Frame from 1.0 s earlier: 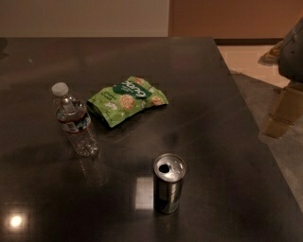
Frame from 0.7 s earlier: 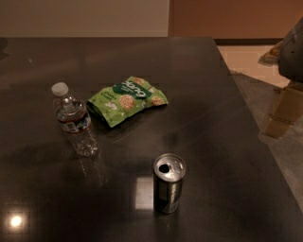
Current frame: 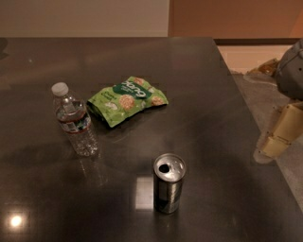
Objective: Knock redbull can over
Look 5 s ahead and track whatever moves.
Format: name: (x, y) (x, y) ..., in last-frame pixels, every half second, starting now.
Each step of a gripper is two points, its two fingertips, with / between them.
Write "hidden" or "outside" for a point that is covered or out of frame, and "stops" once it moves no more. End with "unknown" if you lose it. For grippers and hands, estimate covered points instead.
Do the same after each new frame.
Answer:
silver Red Bull can: (168, 184) (168, 184) (168, 184) (168, 184) (168, 184) (168, 184) (166, 177) (167, 166) (175, 153) (182, 152) (191, 157)
robot gripper: (244, 77)/(259, 160) (219, 97)/(238, 186) (200, 112)/(218, 204) (184, 122)/(201, 217) (175, 124)/(190, 221) (165, 130)/(177, 217) (159, 138)/(164, 195) (160, 140)/(160, 175) (166, 129)/(167, 160) (170, 133)/(175, 162) (178, 143)/(183, 169)

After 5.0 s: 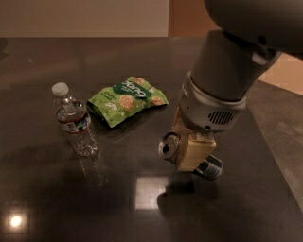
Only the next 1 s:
silver Red Bull can: (191, 157) (192, 162) (190, 164)
robot gripper: (178, 143)/(183, 169) (179, 149)/(183, 175) (176, 153)/(181, 179)

